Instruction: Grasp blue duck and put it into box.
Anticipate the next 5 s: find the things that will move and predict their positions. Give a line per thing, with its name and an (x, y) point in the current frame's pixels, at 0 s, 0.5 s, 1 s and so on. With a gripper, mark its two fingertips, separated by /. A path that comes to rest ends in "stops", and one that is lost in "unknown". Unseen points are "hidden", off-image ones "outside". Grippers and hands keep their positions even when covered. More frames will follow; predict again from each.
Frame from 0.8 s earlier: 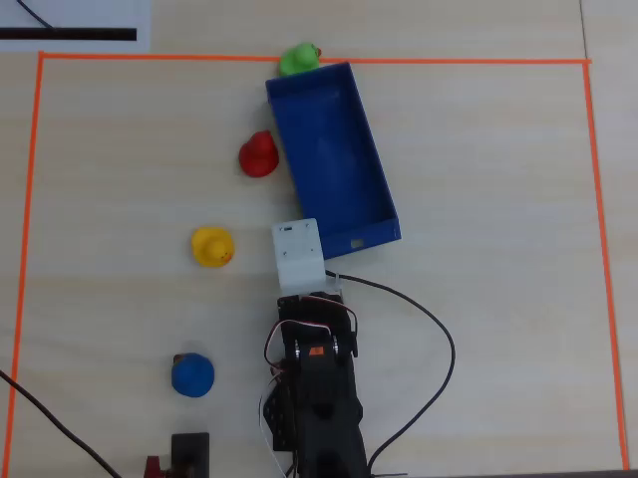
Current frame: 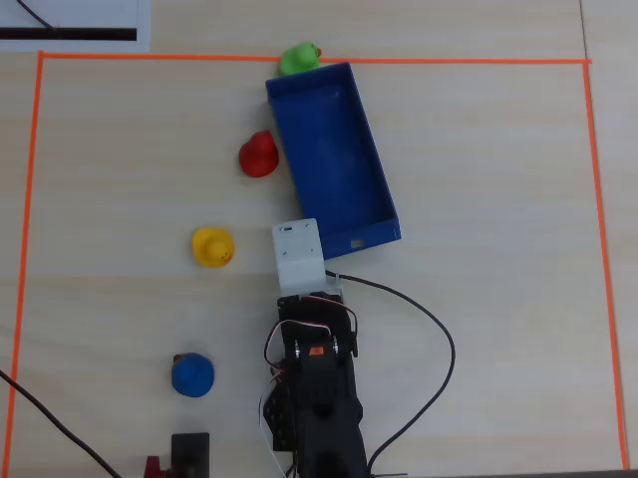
blue rubber duck: (192, 374) (192, 374) (192, 374) (192, 374) (192, 374) (192, 374) hidden hidden hidden hidden (219, 322)
black robot gripper: (310, 312)/(318, 311) (310, 312)/(318, 311) (310, 312)/(318, 311) (310, 312)/(318, 311) (301, 314)/(309, 313) (264, 332)/(278, 325) (205, 369)/(231, 348) (173, 389)/(208, 360) (179, 384)/(213, 361) (189, 376)/(217, 362) (205, 328)/(234, 316)

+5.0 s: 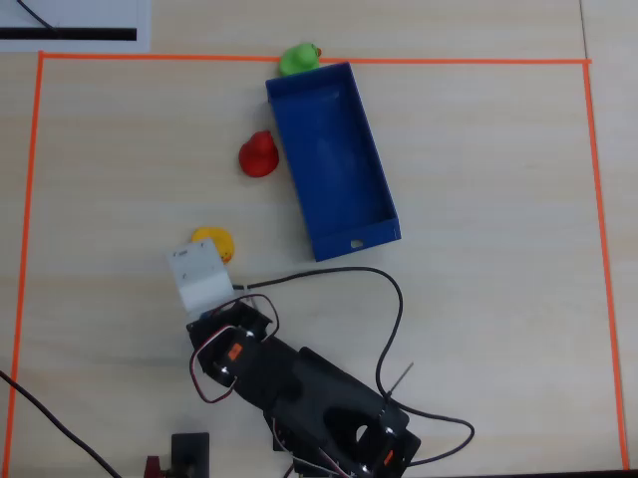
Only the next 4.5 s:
blue rubber duck: (219, 322) (268, 173) hidden hidden hidden (331, 139) hidden (331, 139) stops
black robot gripper: (205, 328)/(234, 316) (258, 171)/(291, 170) (286, 156)/(318, 157) (313, 140)/(344, 145) (316, 140)/(354, 144) (330, 131)/(374, 141) (315, 205)/(343, 209) (314, 282)/(328, 282) (315, 311)/(324, 311) (314, 312)/(323, 311)

